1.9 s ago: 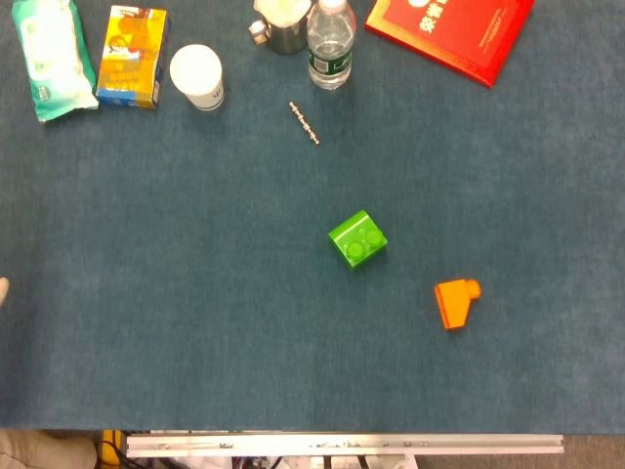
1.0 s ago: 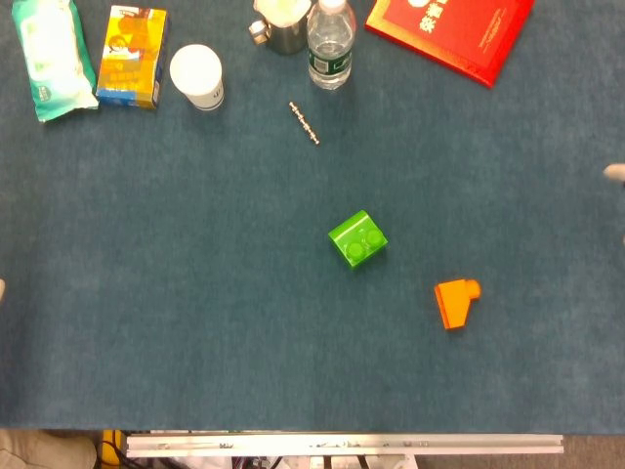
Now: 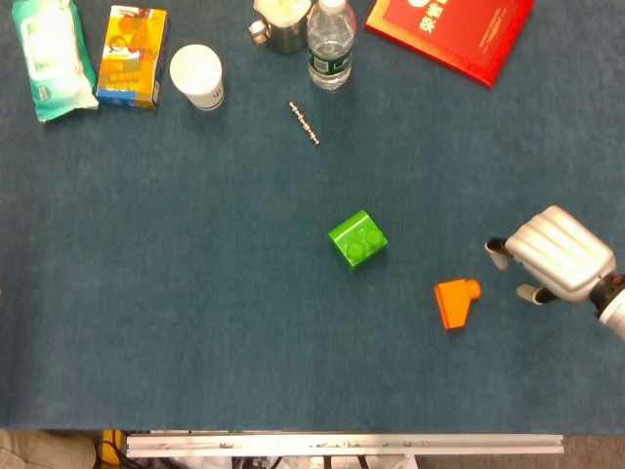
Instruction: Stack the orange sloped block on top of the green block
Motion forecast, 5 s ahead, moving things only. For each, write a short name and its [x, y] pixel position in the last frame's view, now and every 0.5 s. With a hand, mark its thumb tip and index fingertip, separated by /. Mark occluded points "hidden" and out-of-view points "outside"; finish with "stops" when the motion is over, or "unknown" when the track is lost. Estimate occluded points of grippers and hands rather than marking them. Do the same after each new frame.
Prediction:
orange sloped block: [455, 302] [455, 302] [455, 302] [450, 305] [454, 289] [466, 265] hidden hidden [492, 205] hidden hidden
right robot hand: [519, 289]/[503, 267] [510, 297]/[496, 273] [489, 302]/[477, 278] [469, 305]/[455, 279] [472, 289]/[455, 264] [480, 261]/[460, 243] [489, 222]/[466, 215] [494, 197]/[467, 202] [501, 190]/[470, 200] [497, 196]/[443, 183] [496, 203]/[428, 167]

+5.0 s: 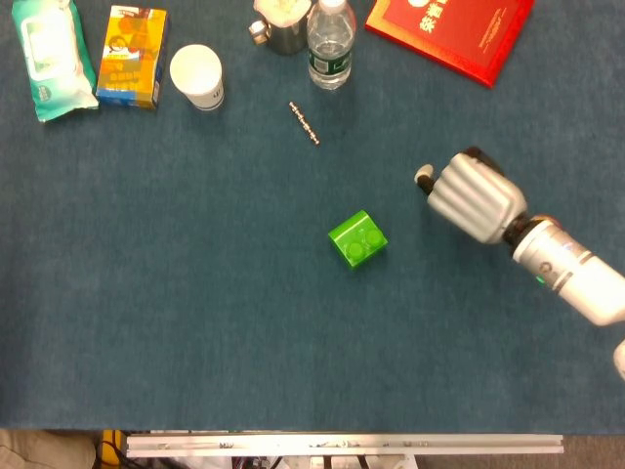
orange sloped block: hidden [476, 216] [476, 216] [467, 221] [460, 227] [456, 232] [456, 232] [456, 232] [454, 225] stops
right robot hand: [496, 203]/[428, 167] [496, 207]/[442, 158] [522, 195]/[472, 152] [489, 203]/[432, 157] [467, 209]/[409, 160] [476, 218]/[428, 165] [481, 242]/[443, 188] [471, 249]/[434, 194] [466, 237]/[431, 185] [458, 236]/[432, 201] [455, 235]/[433, 207]

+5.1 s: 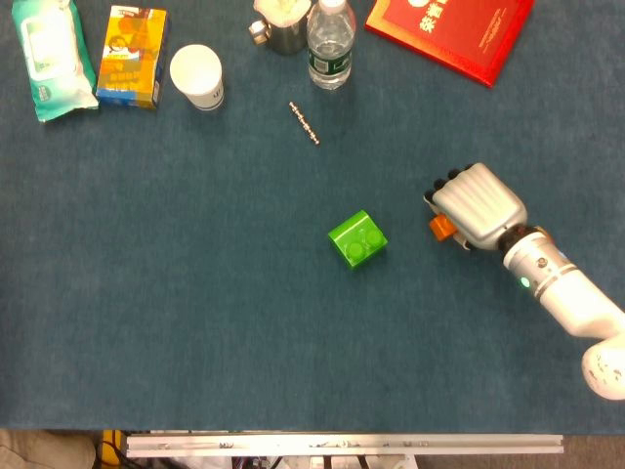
orange sloped block: [451, 222] [421, 221] [392, 227] [376, 241] [371, 244] stops
right robot hand: [454, 234]/[433, 207] [426, 233]/[403, 205] [396, 239]/[371, 212] [382, 254]/[355, 226] [378, 257]/[350, 229] [374, 259]/[346, 231] [374, 260]/[345, 232] [376, 260]/[346, 233] [379, 261]/[348, 234] [393, 257]/[342, 206] [464, 219]/[419, 152]

